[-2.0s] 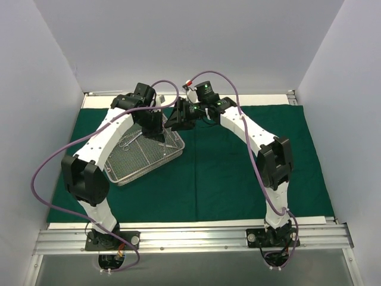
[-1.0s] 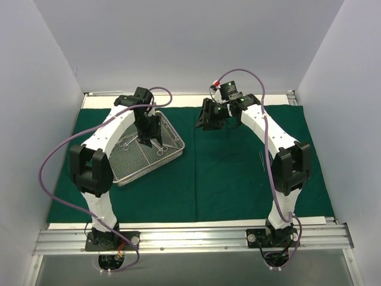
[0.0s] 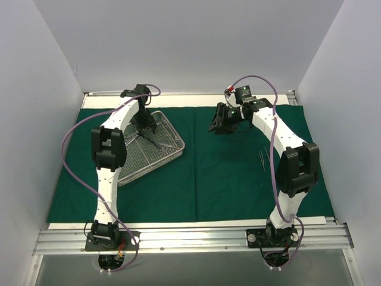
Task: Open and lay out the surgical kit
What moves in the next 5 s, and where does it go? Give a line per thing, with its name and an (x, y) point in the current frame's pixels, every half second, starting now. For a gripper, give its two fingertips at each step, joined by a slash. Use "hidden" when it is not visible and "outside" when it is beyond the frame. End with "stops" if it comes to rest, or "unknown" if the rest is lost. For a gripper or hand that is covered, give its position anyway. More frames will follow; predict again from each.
small steel scissors: (157, 145) (157, 145) (153, 147) (152, 141) (157, 143) (160, 144) (163, 146) (165, 146) (187, 142) (231, 150) (249, 155)
left gripper: (145, 137)/(154, 133) (145, 138)/(153, 134) (146, 138)/(148, 137) (144, 128)/(146, 128) (146, 130)/(148, 130) (148, 131)/(150, 130) (150, 132)/(152, 131) (151, 132)/(154, 131) (138, 132)/(148, 128) (137, 137)/(149, 131) (141, 139)/(152, 133)
right gripper: (208, 130)/(215, 133) (212, 129)/(219, 132) (212, 129)/(219, 132) (207, 125)/(214, 127) (178, 133)/(187, 134) (164, 141)/(173, 141) (160, 151)/(168, 150) (163, 152)/(166, 151) (186, 146)/(189, 146) (230, 153)/(232, 153) (248, 158)/(250, 158)

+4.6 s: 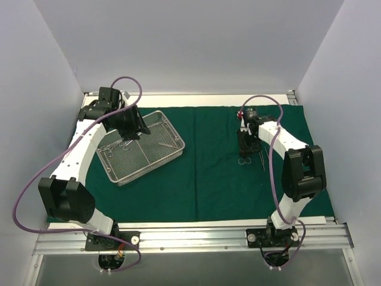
long steel scissors: (133, 139) (133, 139) (133, 139) (133, 139) (133, 139) (133, 139) (134, 140) (135, 141) (136, 143) (139, 143) (152, 131)
left gripper: (139, 139)/(150, 133) (141, 139)/(152, 133) (143, 139)/(153, 133) (144, 139)/(154, 133) (137, 134)/(151, 131) (132, 134)/(145, 135) (132, 137)/(142, 139) (134, 140)/(140, 140) (136, 143)/(138, 143) (139, 143)/(140, 142) (152, 130)/(154, 130)
right gripper: (243, 156)/(245, 156) (250, 159)/(252, 159) (249, 161)/(251, 161) (247, 162)/(252, 162) (244, 147)/(252, 147) (231, 147)/(239, 148) (226, 150)/(234, 150) (226, 151)/(234, 151) (225, 151)/(234, 151) (222, 147)/(230, 148) (204, 132)/(213, 134)

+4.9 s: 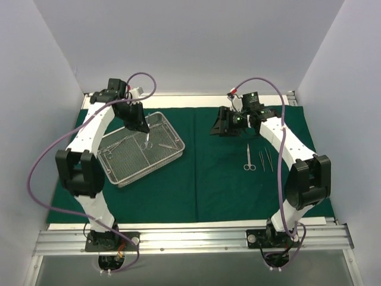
long steel scissors: (147, 133) (172, 126) (179, 123) (181, 122) (183, 122) (198, 126) (223, 143) (230, 150) (231, 154) (232, 157) (232, 157)
left gripper: (146, 132)/(149, 132) (172, 124)/(173, 123) (180, 121)/(180, 120) (182, 120)/(182, 119) (183, 119)/(183, 118) (169, 122)/(174, 117) (162, 129)/(168, 124) (162, 131)/(167, 126) (162, 131)/(168, 126) (162, 131)/(168, 127) (139, 139)/(147, 137)
right gripper: (210, 134)/(219, 136) (184, 125)/(188, 127) (178, 125)/(181, 128) (179, 126)/(181, 129) (180, 126)/(181, 128) (195, 131)/(197, 133) (221, 150)/(224, 150) (229, 157)/(231, 157) (230, 159)/(232, 160) (230, 161)/(233, 162) (228, 149)/(234, 150)

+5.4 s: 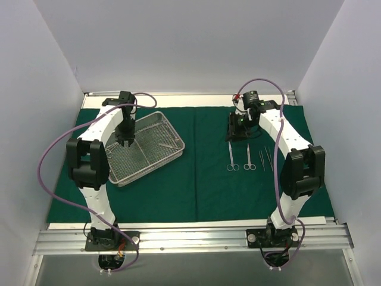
ring-handled steel clamp: (115, 146) (115, 146) (115, 146) (116, 146) (119, 148) (121, 149) (121, 149) (121, 148) (121, 148) (122, 149) (123, 153)
left gripper: (121, 146)/(130, 146) (118, 149)/(121, 149) (116, 150)/(120, 148) (115, 150)/(119, 148) (119, 148)/(126, 147) (120, 147)/(129, 147) (118, 149)/(127, 148) (116, 150)/(124, 150) (118, 149)/(124, 149) (121, 146)/(123, 146) (120, 142)/(126, 141)
right gripper: (226, 140)/(234, 141) (218, 144)/(227, 145) (217, 147)/(225, 147) (217, 148)/(224, 149) (216, 148)/(223, 149) (215, 148)/(223, 149) (215, 149)/(223, 150) (215, 151)/(223, 151) (213, 148)/(221, 149) (211, 144)/(218, 145) (209, 141)/(216, 142)

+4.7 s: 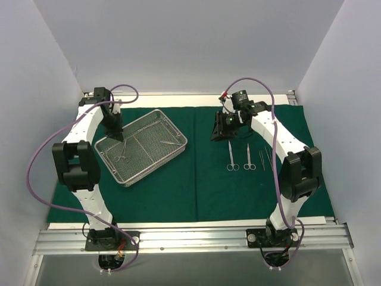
ring-handled steel clamp: (123, 153) (123, 153) (123, 153) (122, 150) (125, 150) (127, 150) (141, 144) (164, 138) (182, 134) (190, 136) (192, 134)
left gripper: (121, 141)/(123, 141) (120, 143)/(127, 142) (120, 144)/(127, 142) (121, 146)/(127, 144) (124, 146)/(126, 146) (127, 144)/(129, 143) (141, 136)/(143, 136) (165, 131)/(166, 130) (182, 129)/(183, 127) (190, 129)/(190, 127) (193, 127)/(193, 126)
right gripper: (210, 140)/(217, 141) (208, 142)/(216, 143) (210, 147)/(217, 148) (210, 148)/(217, 149) (211, 150)/(218, 151) (210, 147)/(217, 148) (210, 141)/(216, 142) (204, 129)/(210, 132) (193, 116)/(199, 120) (190, 116)/(195, 119) (189, 118)/(194, 121)

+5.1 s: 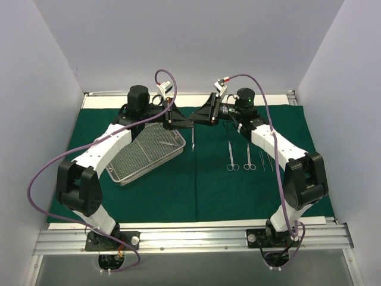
ring-handled steel clamp: (193, 134) (194, 139) (204, 146) (214, 156) (215, 160) stops
left gripper: (193, 127)/(194, 125) (191, 130)/(192, 127) (172, 136)/(176, 132) (158, 144)/(164, 140) (156, 148)/(162, 145) (156, 148)/(163, 144) (153, 145)/(160, 142) (155, 141)/(162, 140) (164, 143)/(169, 140) stops
right gripper: (189, 119)/(193, 122) (188, 122)/(191, 125) (199, 131)/(201, 132) (211, 144)/(213, 144) (213, 150)/(215, 150) (213, 150)/(216, 150) (212, 147)/(217, 147) (214, 141)/(223, 141) (223, 139)/(234, 140) (235, 142)/(245, 143) (236, 142)/(245, 143)

